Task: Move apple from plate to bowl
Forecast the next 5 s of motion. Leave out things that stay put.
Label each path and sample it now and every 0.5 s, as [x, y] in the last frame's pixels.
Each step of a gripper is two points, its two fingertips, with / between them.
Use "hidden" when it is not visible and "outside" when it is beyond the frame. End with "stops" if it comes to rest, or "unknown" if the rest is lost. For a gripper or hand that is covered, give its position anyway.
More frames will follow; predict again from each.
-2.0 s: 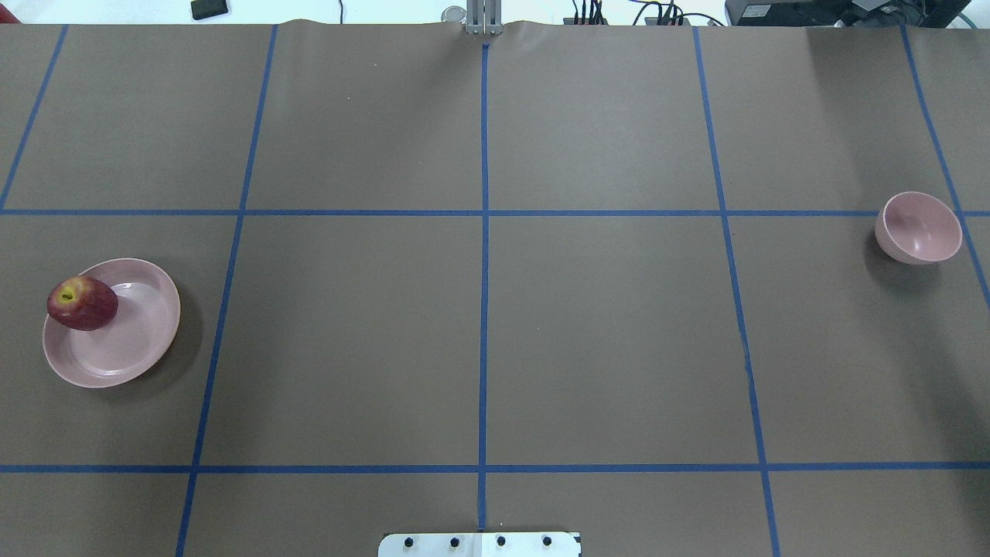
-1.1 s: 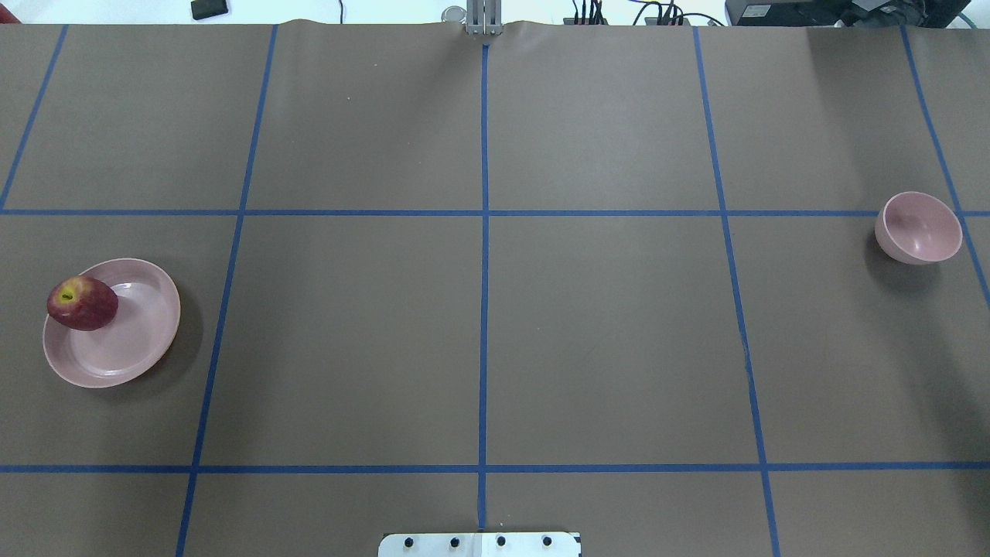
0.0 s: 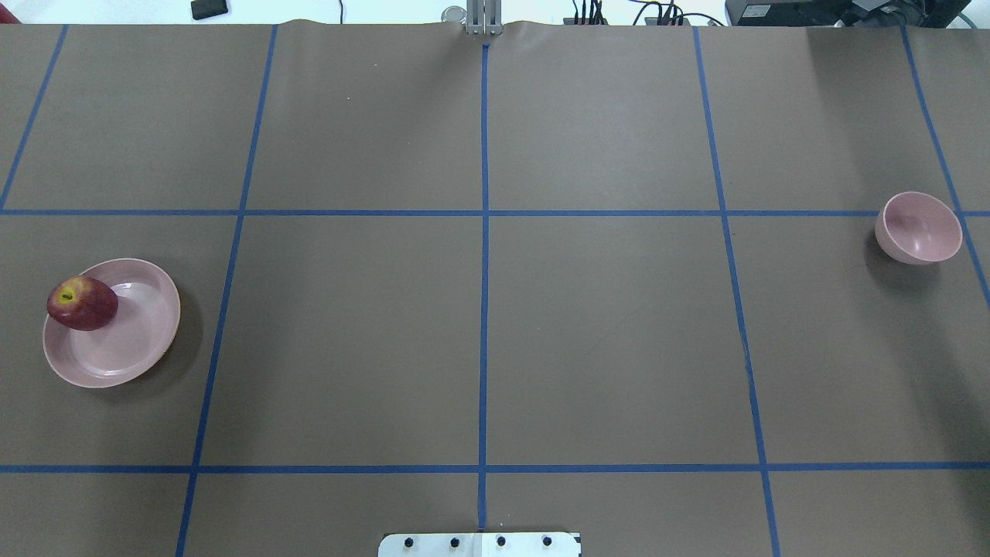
small pink bowl: [919, 227] [919, 227] [919, 227] [919, 227] [919, 227] [919, 227] [913, 234] [860, 208] [761, 193] [578, 199] [502, 208]
robot's right gripper: outside outside [967, 226]/outside [943, 224]/outside [928, 226]/[982, 225] [928, 235]/[979, 236] [944, 240]/[950, 240] [897, 202]/[900, 202] [697, 204]/[700, 204] [542, 220]/[544, 221] [522, 228]/[525, 229]

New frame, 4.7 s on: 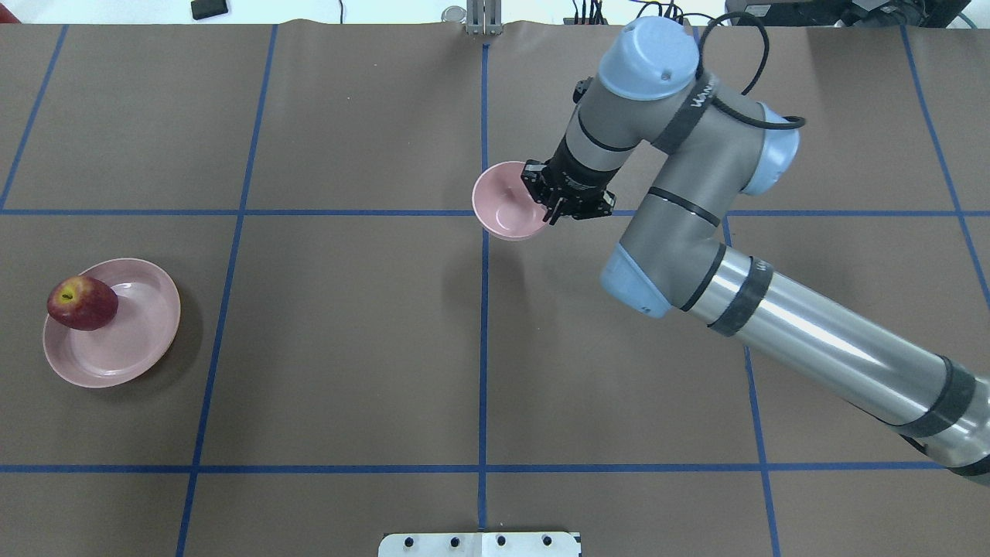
small pink bowl: [512, 201] [497, 212] [486, 220] stops
red apple: [82, 303] [82, 303] [82, 303] [82, 303] [82, 303] [82, 303] [82, 303] [81, 305] [99, 311] [250, 260] [396, 211]
robot's left gripper: outside outside outside outside [30, 286]/[91, 292] [35, 293]/[96, 300] [47, 291]/[107, 295] [52, 297]/[109, 301] [72, 310]/[120, 312] [169, 255]/[221, 249] [377, 213]/[430, 201]
robot's right gripper: [532, 222]/[535, 223] [519, 230]/[522, 231] [501, 211]/[536, 226] [600, 173]/[659, 200] [806, 216]/[873, 225] [862, 222]/[926, 225] stops

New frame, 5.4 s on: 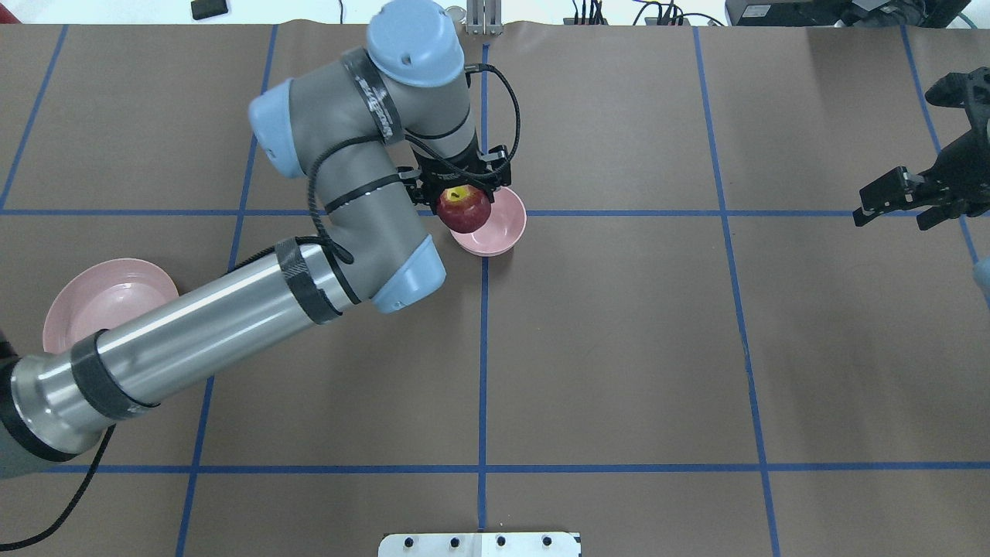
red apple: [463, 206] [490, 217] stops
robot's left gripper: [448, 213]/[496, 204] [470, 218]/[517, 212] [466, 215]/[523, 209] [343, 235]/[407, 237] [96, 244]/[163, 262] outside/[4, 249] outside outside outside outside/[3, 238] outside/[6, 237]
robot's right gripper: [856, 221]/[915, 224] [855, 221]/[913, 224] [855, 221]/[913, 224] [861, 217]/[919, 219] [947, 205]/outside outside [988, 220]/outside [983, 223]/outside [969, 221]/outside stops

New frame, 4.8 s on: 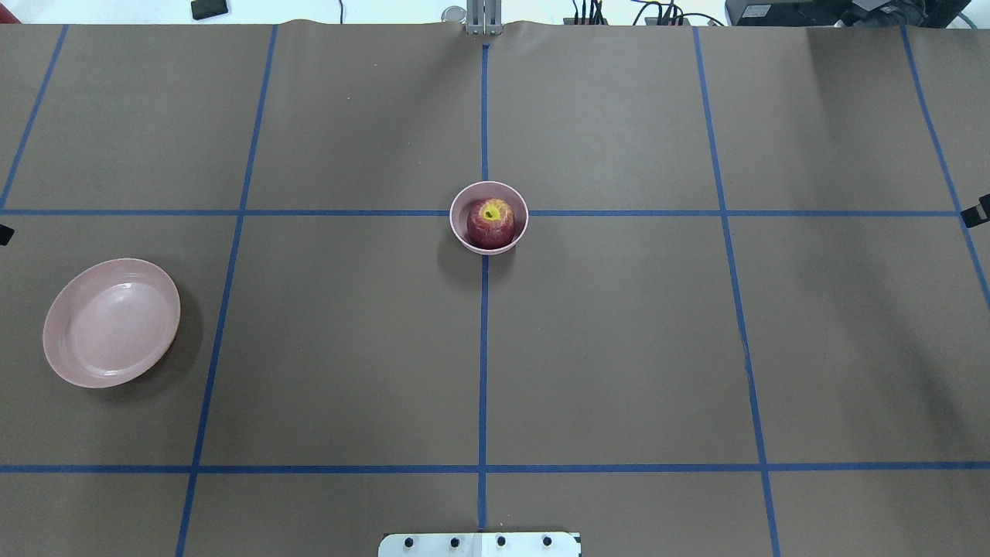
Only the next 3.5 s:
robot's right gripper: [966, 222]/outside [956, 234]/outside stops

